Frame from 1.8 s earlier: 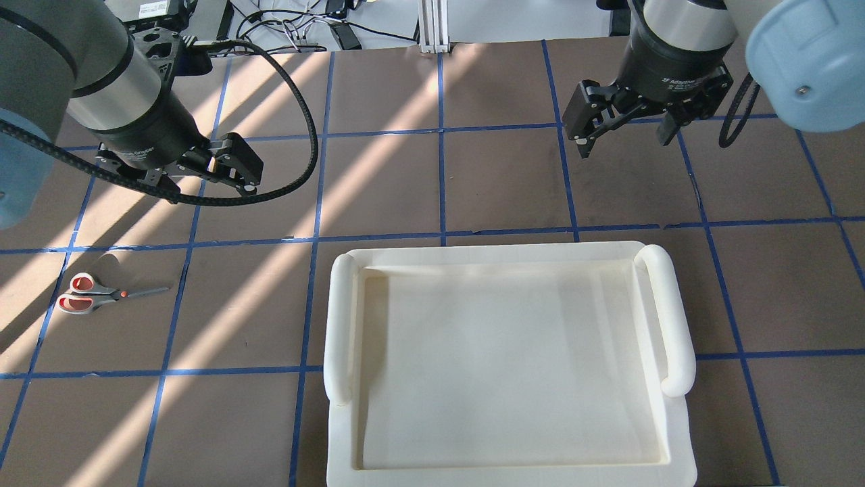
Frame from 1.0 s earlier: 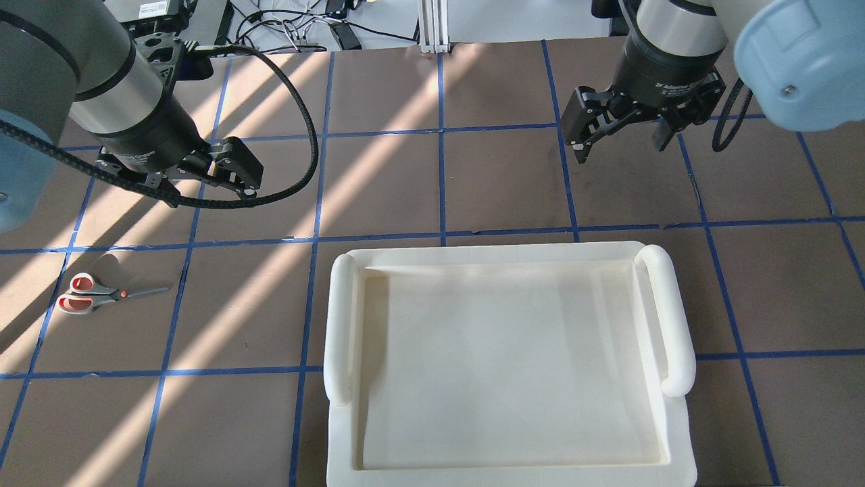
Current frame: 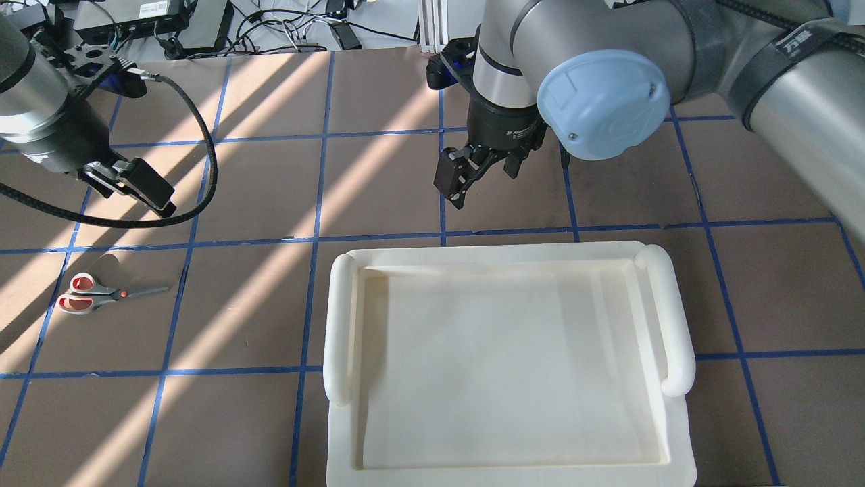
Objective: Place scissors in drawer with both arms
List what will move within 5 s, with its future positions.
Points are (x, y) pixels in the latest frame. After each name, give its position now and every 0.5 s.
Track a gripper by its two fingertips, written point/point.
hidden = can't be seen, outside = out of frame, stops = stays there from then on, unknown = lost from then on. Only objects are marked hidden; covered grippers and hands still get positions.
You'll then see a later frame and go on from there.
white plastic tray: (508, 365) (508, 365) (508, 365) (508, 365) (508, 365) (508, 365) (508, 365) (508, 365) (507, 359) (506, 346) (507, 350)
robot's left gripper: (116, 195)/(170, 215) (75, 209)/(103, 246) (56, 224)/(65, 268) (64, 242)/(63, 289) (68, 240)/(61, 288) (82, 249)/(70, 295) (100, 260)/(85, 304) (116, 273)/(99, 315) (116, 282)/(98, 323) (119, 287)/(101, 325) (120, 294)/(109, 316)
robot's right gripper: (459, 203)/(509, 175) (469, 221)/(492, 178) (483, 238)/(481, 195) (484, 238)/(474, 200) (482, 258)/(472, 221) (484, 266)/(474, 230) (486, 272)/(476, 237) (488, 274)/(478, 242) (491, 265)/(484, 246) (485, 243)/(480, 227) (481, 218)/(476, 202)

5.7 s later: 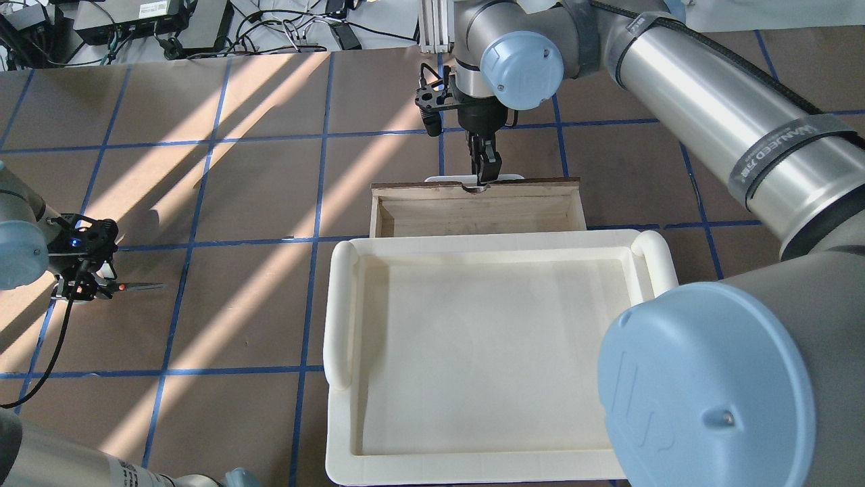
red-handled scissors: (100, 287) (89, 251) (100, 218) (145, 197) (207, 181) (295, 186) (379, 208) (416, 220) (440, 223) (444, 233) (445, 235)
robot's left gripper: (118, 281)/(111, 297) (106, 251)/(99, 267) (108, 211)/(99, 228) (152, 191)/(146, 207) (218, 173)/(215, 190) (311, 176)/(313, 194) (388, 201)/(392, 220) (423, 217)/(428, 236) (444, 218)/(449, 235) (443, 217)/(448, 237) (411, 166)/(435, 210)
robot's right gripper: (484, 189)/(479, 173) (482, 179)/(476, 163) (480, 176)/(473, 157) (492, 145)/(487, 105) (529, 135)/(552, 89) (563, 162)/(622, 127) (573, 184)/(648, 165) (568, 169)/(648, 163) stops

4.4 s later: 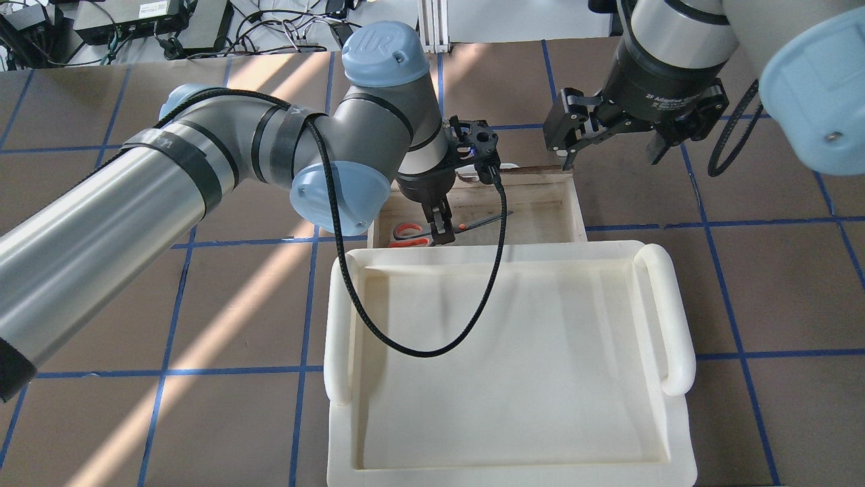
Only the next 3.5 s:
robot's left gripper: (444, 221)/(449, 239) (425, 177)/(442, 221) (339, 139)/(387, 173) (232, 133)/(294, 143) (192, 138)/(259, 137) (171, 147)/(241, 148) (174, 154)/(243, 156) (175, 159)/(244, 160)
robot's right gripper: (567, 163)/(646, 158) (566, 163)/(646, 158) (565, 158)/(644, 153) (563, 148)/(642, 144) (571, 142)/(649, 138) (584, 135)/(662, 133) stops

